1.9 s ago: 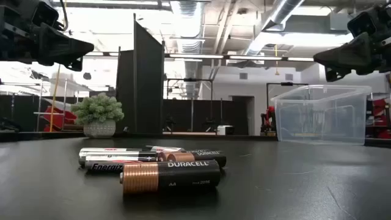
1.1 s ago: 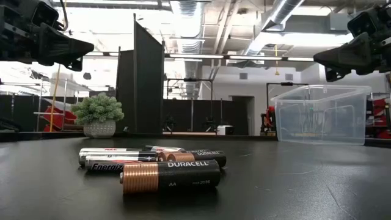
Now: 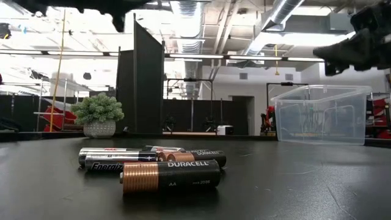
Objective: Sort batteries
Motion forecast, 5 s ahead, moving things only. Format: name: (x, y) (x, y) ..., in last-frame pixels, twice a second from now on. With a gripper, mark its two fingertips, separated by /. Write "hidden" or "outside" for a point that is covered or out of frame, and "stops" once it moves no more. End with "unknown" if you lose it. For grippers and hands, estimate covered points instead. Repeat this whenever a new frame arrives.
silver Energizer battery: (165, 152) (165, 152) (165, 152) (165, 152) (165, 152) (166, 152) (170, 152) (180, 123) hidden hidden hidden
robot's left gripper: outside (180, 55)/(179, 52) (177, 95)/(162, 92) (172, 127)/(153, 124) (171, 137)/(152, 137) (168, 158)/(152, 165) (164, 164)/(160, 167) (174, 142)/(171, 144) (164, 41)/(162, 40) outside outside
robot's right gripper: (315, 51)/(313, 53) outside outside outside stops

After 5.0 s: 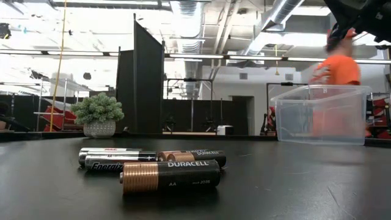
black and copper Duracell battery: (170, 177) (170, 177) (170, 177) (170, 177) (170, 177) (170, 177) (175, 176) (180, 175) (222, 78) (271, 31) (313, 57)
robot's left gripper: outside outside outside outside outside outside outside outside outside outside (151, 81)/(150, 75)
robot's right gripper: outside outside (285, 21)/(260, 32) (253, 25)/(218, 43) (192, 147)/(164, 136) (195, 192)/(173, 172) outside/(187, 215) (198, 165)/(196, 164) outside (281, 40)/(281, 40) (314, 61)/(315, 61)

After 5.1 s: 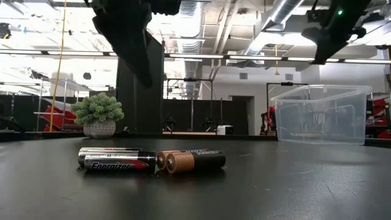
silver Energizer battery: (111, 157) (111, 157) (111, 157) (111, 157) (111, 157) (119, 155) (136, 152) hidden hidden hidden hidden
black and copper Duracell battery: (316, 62) (316, 68) (326, 139) stops
robot's left gripper: (149, 85)/(147, 80) (137, 89)/(129, 84) (135, 106)/(125, 96) (120, 113)/(97, 102) (119, 157)/(94, 160) (121, 158)/(112, 161) (130, 151)/(128, 152) (152, 26)/(150, 23) outside outside outside
robot's right gripper: (315, 64)/(317, 64) (309, 72)/(319, 68) (292, 64)/(303, 62) (275, 44)/(284, 46) (268, 17)/(274, 24) (268, 16)/(274, 23) (263, 23)/(270, 29) outside outside (218, 40)/(194, 45) (227, 120)/(199, 110)

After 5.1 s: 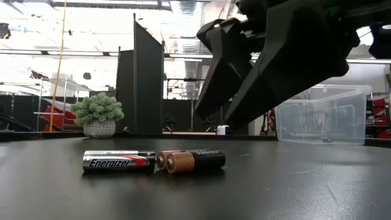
black and copper Duracell battery: (196, 161) (196, 164) (196, 165) (198, 160) hidden hidden hidden hidden (307, 65) (309, 87) (312, 116)
black and copper Duracell battery: (184, 159) (184, 159) (184, 159) (185, 159) (190, 160) stops
robot's left gripper: outside outside outside outside outside outside outside (135, 62)/(127, 44) (152, 74)/(149, 58) (143, 113)/(136, 107) (134, 111)/(120, 94)
robot's right gripper: (231, 123)/(202, 113) (226, 179)/(197, 156) (213, 174)/(201, 164) (221, 166)/(219, 165) outside outside outside (306, 34)/(306, 34) (310, 63)/(312, 62) (300, 74)/(311, 67) (278, 39)/(286, 40)

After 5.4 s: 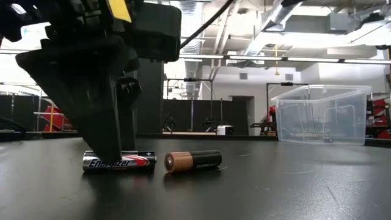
silver Energizer battery: (119, 161) (133, 115) (146, 70) (157, 33) hidden hidden hidden hidden hidden hidden hidden
robot's left gripper: (127, 165)/(111, 168) (119, 175)/(116, 177) (138, 153)/(136, 153) outside outside outside outside outside outside outside outside
robot's right gripper: outside/(282, 5) outside outside outside outside outside (226, 34)/(211, 42) (212, 88)/(191, 84) (223, 117)/(199, 109) (219, 169)/(195, 152) (200, 187)/(196, 184)

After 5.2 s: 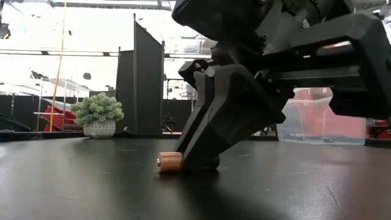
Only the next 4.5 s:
black and copper Duracell battery: (328, 139) (328, 139) (328, 139) (328, 139) (328, 139) (328, 139) (328, 139) (329, 139) (331, 139) (337, 140)
black and copper Duracell battery: (188, 161) (233, 113) (279, 65) (324, 16) (313, 45) (306, 92) (305, 138) stops
robot's right gripper: (198, 184)/(197, 183) (203, 32)/(202, 32) outside (282, 14)/(282, 15) (301, 49)/(301, 49) (296, 63)/(306, 61) (295, 83)/(302, 80) (302, 92)/(306, 89) (304, 108)/(305, 106) (300, 101)/(301, 101)

